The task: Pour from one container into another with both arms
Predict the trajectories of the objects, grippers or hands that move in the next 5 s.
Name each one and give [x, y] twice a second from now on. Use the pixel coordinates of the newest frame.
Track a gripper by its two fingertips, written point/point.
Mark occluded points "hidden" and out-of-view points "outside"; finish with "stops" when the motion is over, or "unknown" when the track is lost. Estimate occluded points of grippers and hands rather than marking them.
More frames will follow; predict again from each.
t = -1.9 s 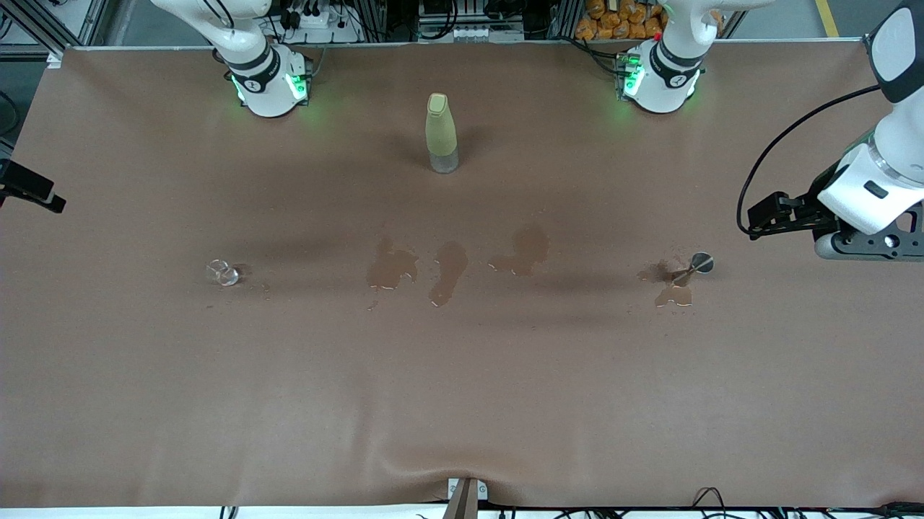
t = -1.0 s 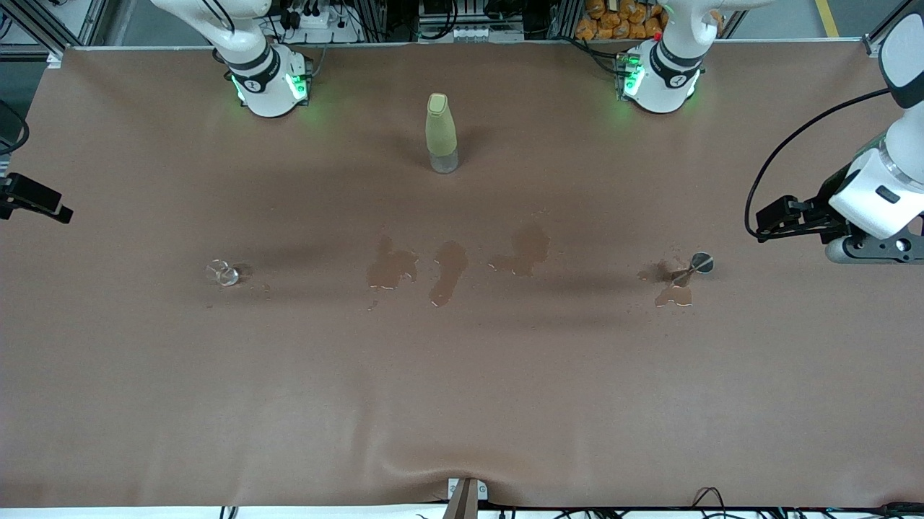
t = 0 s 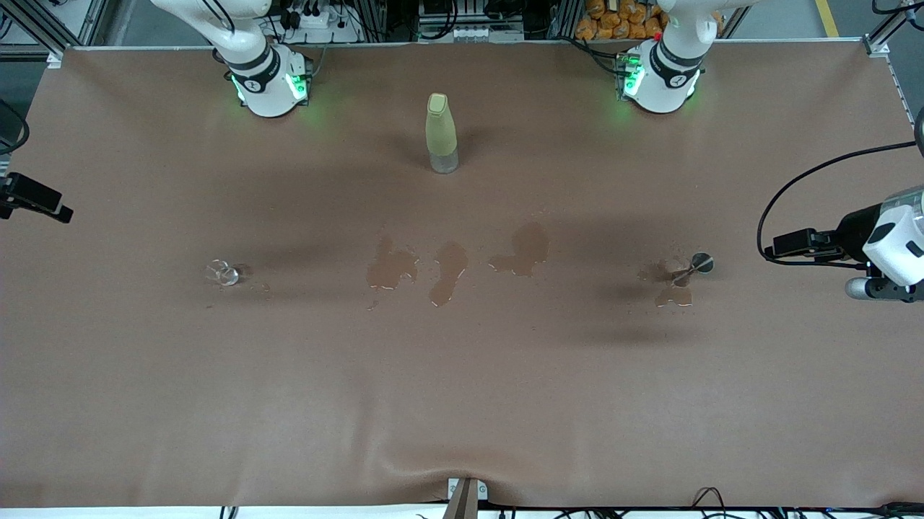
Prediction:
robot's left gripper: [768, 256]/[813, 259] [772, 252]/[812, 274] [789, 256]/[812, 288] [765, 262]/[778, 300] [741, 264]/[746, 303] [727, 263]/[728, 301] [714, 254]/[712, 293] [709, 256]/[707, 294] [700, 257]/[699, 296] [696, 258]/[695, 294] [692, 259]/[690, 288]
robot's right gripper: [12, 214]/[68, 217] [11, 213]/[66, 217] [8, 213]/[64, 216] outside/[50, 213] outside/[18, 199] outside outside outside/[1, 212] [48, 283]/[66, 240] [98, 299]/[111, 260] [145, 304]/[156, 268]

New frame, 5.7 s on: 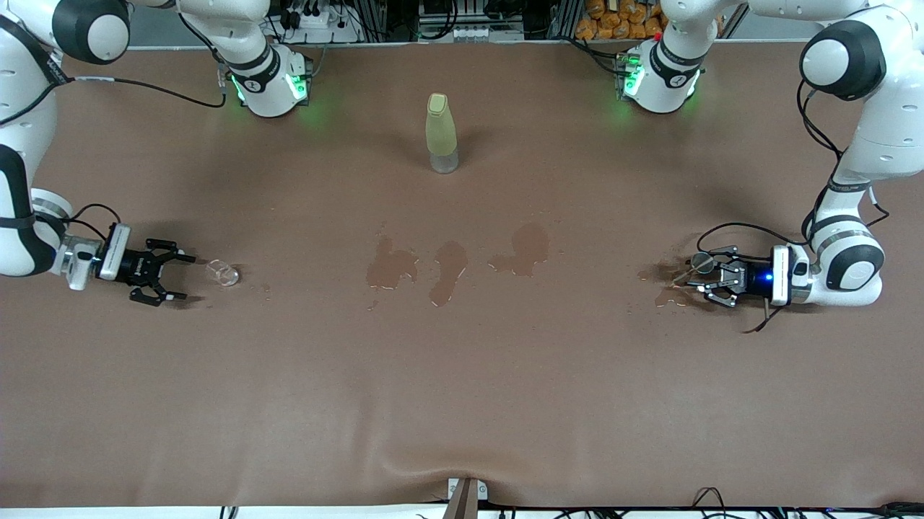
metal jigger: [693, 268] [693, 269] [693, 271] [692, 274] [685, 281] [667, 297] [646, 304] [588, 305] [512, 303] [470, 296] [438, 283]
robot's left gripper: [687, 263]/[686, 283] [687, 263]/[686, 280] [687, 265]/[686, 278] [687, 268]/[687, 276] [675, 275]/[675, 284] [659, 293]/[659, 302] [638, 300]/[638, 309] [580, 302]/[579, 311] [505, 301]/[505, 310] [467, 298]/[468, 307] [434, 284]/[435, 293]
robot's right gripper: [186, 296]/[195, 262] [207, 284]/[214, 250] [214, 281]/[221, 247] [208, 287]/[219, 253] [218, 292]/[230, 259] [225, 296]/[237, 263] [230, 298]/[242, 265] [238, 291]/[244, 274] [242, 285]/[244, 279] [248, 280]/[249, 274] [246, 272]/[248, 264]

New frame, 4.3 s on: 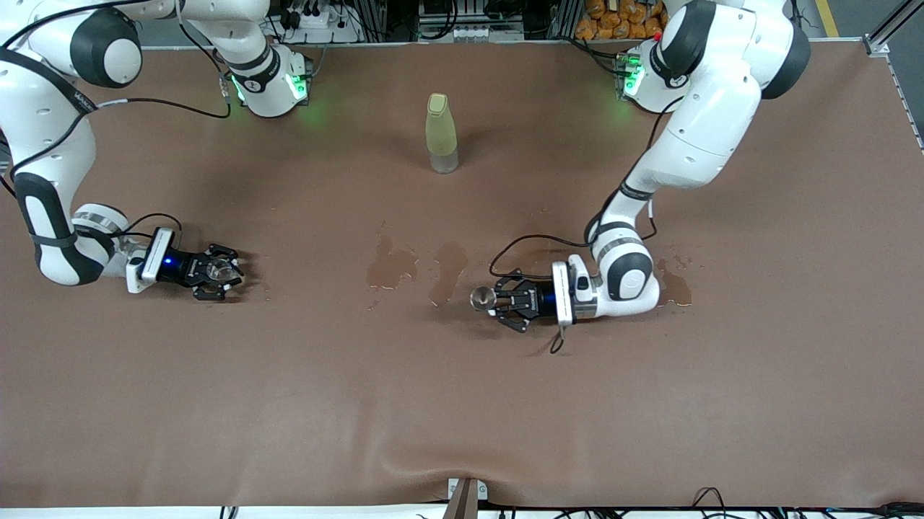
small clear glass cup: [222, 270] [220, 263] [219, 253] [234, 239] [276, 241] [326, 241] [362, 238] [385, 232] [395, 226] stops
metal jigger: [482, 301] [450, 288] [425, 277] [420, 273] [412, 268] [402, 262] [404, 266] stops
robot's left gripper: [476, 299]/[476, 309] [450, 290]/[450, 299] [419, 274]/[420, 283] [416, 271]/[417, 280] [410, 267]/[411, 276] [395, 261]/[395, 270] [399, 266]/[400, 275] [404, 271]/[405, 280] stops
robot's right gripper: [246, 282]/[248, 275] [246, 276]/[248, 269] [247, 259]/[247, 251] [265, 240]/[265, 232] [309, 245]/[310, 237] [356, 249]/[357, 240] [397, 244]/[398, 235] [421, 239]/[422, 230] [425, 235]/[426, 227] [432, 227]/[433, 219] [432, 236]/[433, 227]

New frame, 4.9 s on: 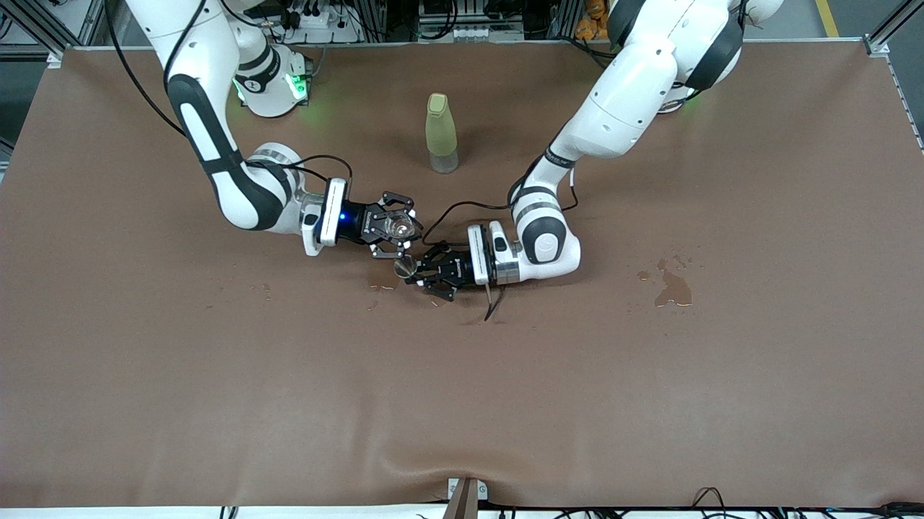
robot's right gripper: [431, 235]/[432, 227] [434, 235]/[435, 227] [436, 232]/[437, 224] [438, 230]/[439, 222] [438, 229]/[438, 222] [437, 228]/[438, 221] [441, 224]/[441, 217] stops

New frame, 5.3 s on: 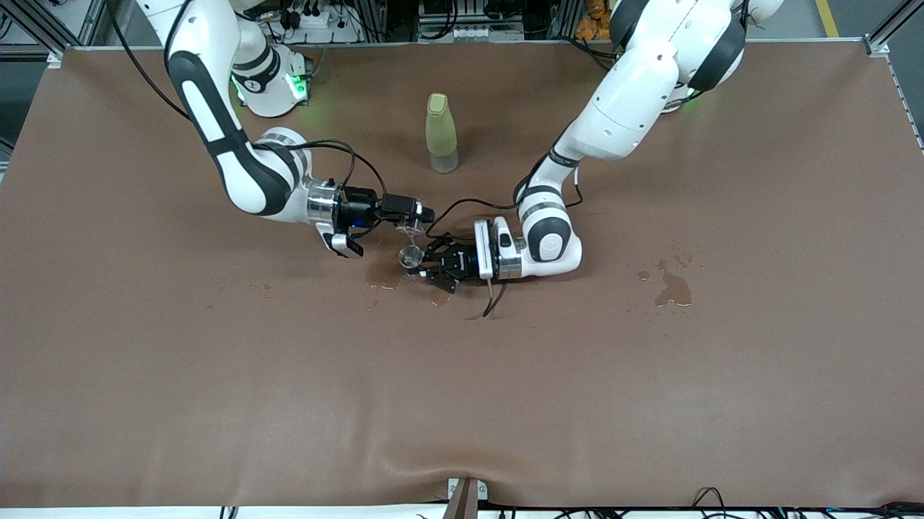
small clear glass cup: [410, 221] [410, 218] [401, 225] [373, 235] [322, 239] [254, 238] [202, 234] [186, 234] [192, 247] [205, 261] [220, 273]
metal jigger: [413, 261] [414, 262] [415, 265] [431, 283] [462, 311] [509, 333] [584, 328] [648, 307] [672, 289] [673, 282] [670, 280]
robot's left gripper: [407, 262]/[407, 271] [408, 264]/[409, 272] [406, 262]/[406, 270] [421, 283]/[423, 292] [457, 316]/[460, 325] [495, 335]/[498, 345] [577, 326]/[579, 336] [661, 300]/[662, 309] [668, 283]/[669, 292] [666, 280]/[666, 289] [659, 278]/[660, 286]
robot's right gripper: [444, 217]/[443, 214] [444, 216]/[443, 215] [437, 220]/[437, 216] [411, 235]/[412, 228] [357, 241]/[357, 233] [287, 244]/[287, 235] [232, 238]/[232, 229] [217, 239]/[218, 231] [221, 255]/[222, 248] [230, 269]/[231, 262] [250, 281]/[250, 275]

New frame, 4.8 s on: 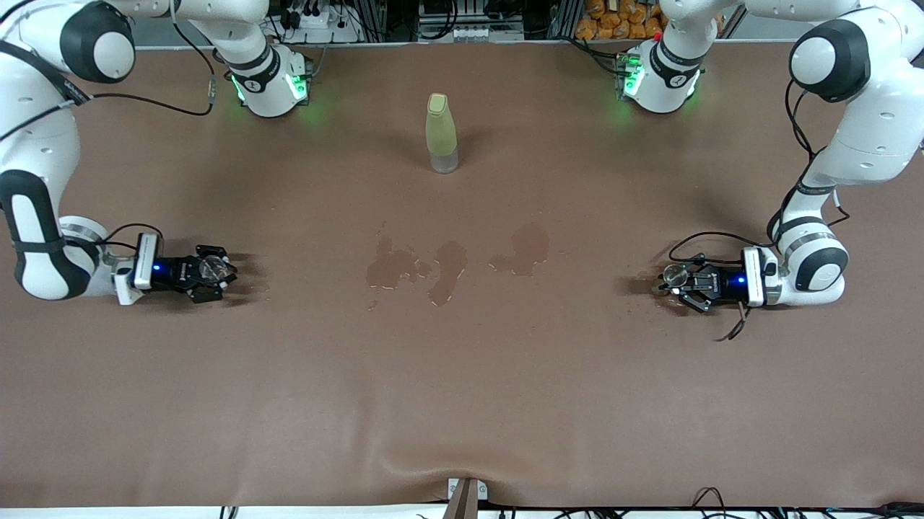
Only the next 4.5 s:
small clear glass cup: [215, 270] [227, 278] stops
robot's left gripper: [660, 278]/[661, 287] [660, 278]/[660, 286] [660, 274]/[661, 290] [667, 265]/[670, 303] [679, 268]/[683, 306] [705, 268]/[709, 308] [739, 266]/[741, 307] [769, 269]/[771, 311] [809, 283]/[824, 325] [831, 279]/[859, 320]
robot's right gripper: [242, 277]/[242, 270] [253, 285]/[253, 279] [252, 289]/[254, 279] [230, 300]/[235, 268] [191, 290]/[194, 255] [126, 272]/[132, 234] [65, 252]/[81, 213] [4, 216]/[38, 187] [1, 191]/[50, 176] [13, 170]/[70, 164]

